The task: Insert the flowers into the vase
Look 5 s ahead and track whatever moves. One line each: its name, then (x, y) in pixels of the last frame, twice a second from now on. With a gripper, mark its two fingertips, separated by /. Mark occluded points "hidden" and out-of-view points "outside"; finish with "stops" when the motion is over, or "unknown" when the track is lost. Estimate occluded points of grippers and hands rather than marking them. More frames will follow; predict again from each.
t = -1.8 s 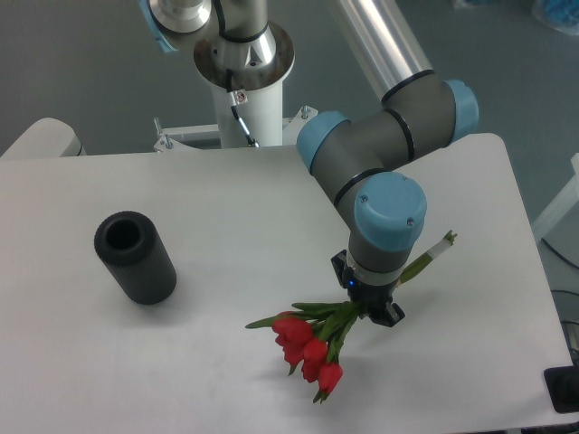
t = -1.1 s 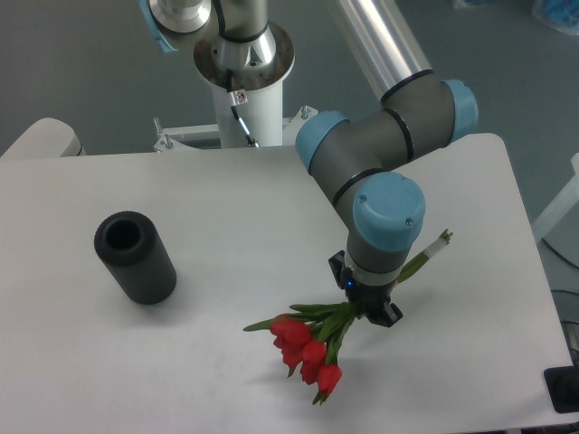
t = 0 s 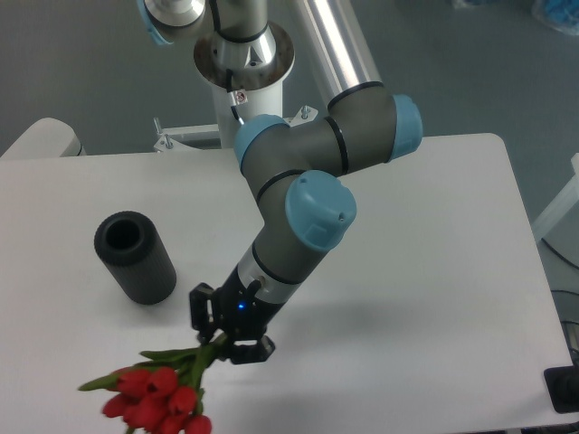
red tulip bouquet: (181, 380) (128, 374) (109, 340) (91, 302) (75, 262) (58, 231) (51, 215) (49, 211) (48, 208) (54, 209) (60, 208)
gripper: (206, 360)/(199, 355) (164, 357)/(157, 349) (133, 339)/(126, 329) (120, 303)/(114, 293) (92, 271)/(86, 259) (70, 244)/(64, 231) (65, 231)/(59, 219) (62, 232)/(58, 219) (66, 234)/(61, 221) (71, 236)/(66, 222) (76, 237)/(71, 223)

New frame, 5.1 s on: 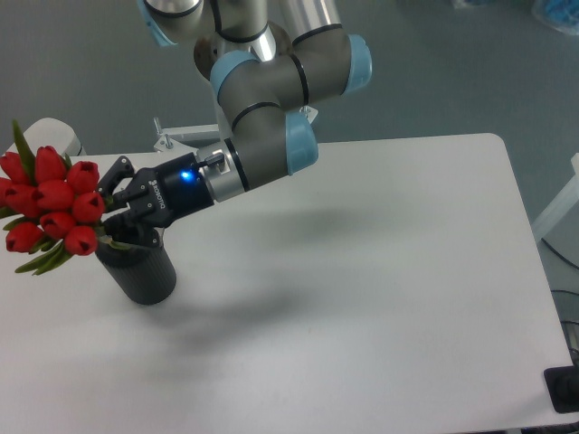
red tulip bouquet: (61, 208) (69, 208) (76, 208) (84, 209) (93, 213) (101, 217) (105, 219) (103, 219) (102, 217) (95, 215) (94, 216)
gripper: (77, 237)/(72, 223) (80, 238)/(75, 223) (87, 238)/(81, 222) (97, 244)/(87, 215) (102, 244)/(91, 212) (113, 244)/(100, 209) (127, 250)/(107, 199) (133, 249)/(112, 198) (144, 245)/(121, 196) (158, 244)/(132, 196) (215, 245)/(181, 200)

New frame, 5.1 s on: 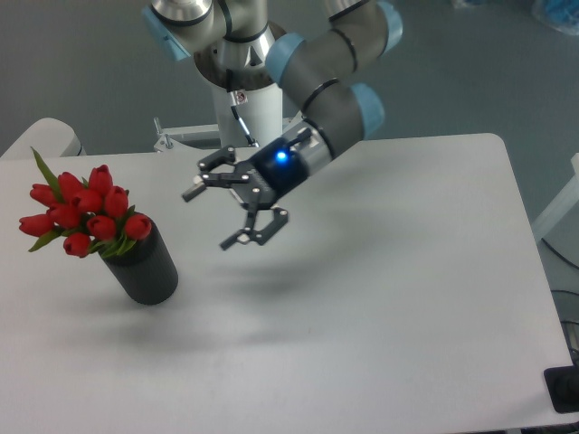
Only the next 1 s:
gripper: (222, 245)/(188, 201) (311, 274)/(273, 235) (369, 299)/(332, 262)

